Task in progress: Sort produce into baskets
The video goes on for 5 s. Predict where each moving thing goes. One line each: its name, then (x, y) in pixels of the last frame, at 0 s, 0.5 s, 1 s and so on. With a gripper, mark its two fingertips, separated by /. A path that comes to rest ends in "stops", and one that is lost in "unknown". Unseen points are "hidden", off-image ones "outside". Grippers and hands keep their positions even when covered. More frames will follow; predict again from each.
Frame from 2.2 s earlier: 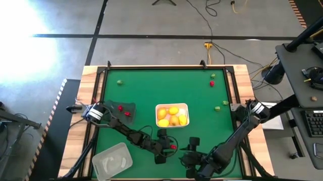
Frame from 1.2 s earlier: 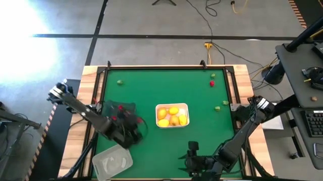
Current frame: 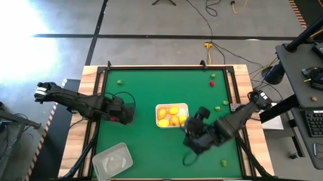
red radish: (212, 83) hidden hidden hidden hidden hidden hidden hidden (152, 93) stops
robot's left gripper: (118, 112)/(124, 115) (131, 102)/(135, 107) (136, 115)/(139, 120) (138, 118)/(140, 123) (138, 119)/(141, 124) (140, 119)/(142, 124) (141, 120)/(143, 125) (142, 124)/(144, 129) (148, 124)/(149, 129) (154, 90)/(155, 91) (154, 84)/(155, 89)
robot's right gripper: (184, 127)/(188, 118) (200, 90)/(206, 86) (208, 83)/(214, 80) (209, 82)/(215, 81) (210, 84)/(214, 84) (190, 82)/(192, 81) (159, 89)/(160, 87) (151, 94)/(154, 90) (170, 94)/(172, 88) (171, 112)/(172, 104) (178, 108)/(179, 101)

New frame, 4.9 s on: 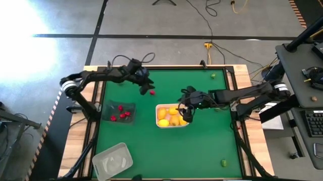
red radish: (152, 93) (152, 93) (152, 93) (152, 93) (146, 97) hidden hidden (116, 115) stops
robot's left gripper: (154, 83)/(155, 88) (152, 84)/(152, 91) (154, 89)/(153, 96) (153, 92)/(153, 96) (146, 97)/(146, 99) (120, 103)/(121, 105) (117, 111)/(118, 112) (116, 113)/(120, 117) (116, 140)/(117, 145) (113, 139)/(115, 142) (117, 148)/(118, 150)
robot's right gripper: (176, 109)/(177, 101) (181, 107)/(181, 99) (180, 102)/(181, 94) (181, 102)/(182, 95) (181, 113)/(181, 106) (180, 125)/(180, 118) (181, 136)/(181, 128) (182, 141)/(182, 133) (182, 141)/(182, 133) (180, 142)/(180, 134) (181, 144)/(180, 136)

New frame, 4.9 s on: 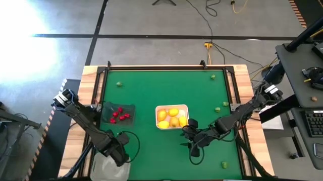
robot's left gripper: (117, 148)/(118, 151) (119, 127)/(120, 129) (125, 89)/(128, 91) (122, 75)/(127, 77) (118, 79)/(122, 82) (119, 83)/(123, 85) (118, 83)/(122, 86) (117, 82)/(122, 85) (115, 81)/(116, 85) (116, 85)/(115, 89) (121, 79)/(120, 83)
robot's right gripper: (181, 144)/(181, 136) (181, 144)/(180, 136) (181, 144)/(180, 136) (180, 137)/(179, 129) (183, 133)/(182, 125) (182, 129)/(182, 122) (184, 128)/(184, 121) (186, 128)/(187, 121) (187, 127)/(187, 120) (186, 121)/(187, 114) (185, 119)/(186, 112)

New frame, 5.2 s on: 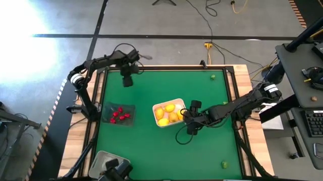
clear plastic basket: (110, 167) (110, 167) (110, 167) (110, 167) (110, 167) (110, 167) (110, 167) (111, 167) (111, 167) (113, 167) (117, 168)
pink basket of lemons: (170, 113) (170, 113) (172, 112) (174, 110) stops
robot's left gripper: (127, 77)/(128, 80) (127, 77)/(132, 80) (125, 80)/(131, 82) (126, 80)/(133, 81) (125, 80)/(131, 81) (116, 78)/(123, 79) (117, 78)/(124, 79) (121, 79)/(128, 80) (124, 80)/(130, 81) (119, 79)/(126, 80) (123, 80)/(129, 82)
robot's right gripper: (185, 119)/(186, 112) (185, 121)/(186, 113) (186, 125)/(187, 118) (188, 128)/(188, 120) stops

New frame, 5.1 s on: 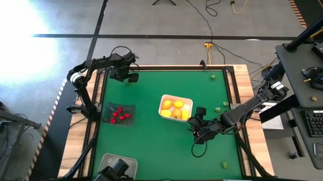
clear plastic basket: (117, 168) (120, 165) (122, 166) (123, 166) (123, 166) (123, 166) (123, 166) (123, 166) (123, 166) (121, 164) (118, 160)
robot's left gripper: (124, 82)/(130, 83) (127, 80)/(133, 81) (132, 80)/(137, 81) (133, 81)/(136, 82) (132, 78)/(134, 78) (127, 86)/(129, 87) (120, 123)/(121, 125) (121, 152)/(122, 154) (123, 168)/(125, 171) (116, 160)/(119, 164) (111, 146)/(117, 153)
robot's right gripper: (188, 128)/(188, 121) (189, 128)/(190, 121) (189, 128)/(190, 121) (189, 128)/(190, 121) (189, 128)/(190, 121) (187, 128)/(188, 120) (184, 133)/(185, 125) (184, 136)/(185, 129) (188, 144)/(187, 136) (200, 149)/(199, 141) (209, 152)/(210, 144)

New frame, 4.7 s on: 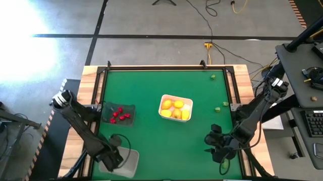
green brussels sprout: (225, 165) (225, 165) hidden hidden hidden hidden hidden hidden (170, 152) (170, 152) (165, 153)
robot's left gripper: (108, 149)/(114, 156) (130, 133)/(134, 142) (171, 143)/(170, 155) (177, 148)/(175, 160) (173, 155)/(171, 167) (173, 155)/(170, 167) (161, 142)/(161, 154) (166, 137)/(166, 147) (170, 144)/(172, 154) (171, 147)/(174, 157) (168, 152)/(169, 154)
robot's right gripper: (205, 151)/(205, 143) (213, 156)/(214, 149) (222, 166)/(229, 159) (220, 170)/(226, 167) (223, 172)/(227, 170) (201, 164)/(203, 163) (176, 151)/(177, 148) (176, 154)/(177, 145) (185, 154)/(188, 143) (188, 155)/(190, 144) (192, 149)/(194, 139)

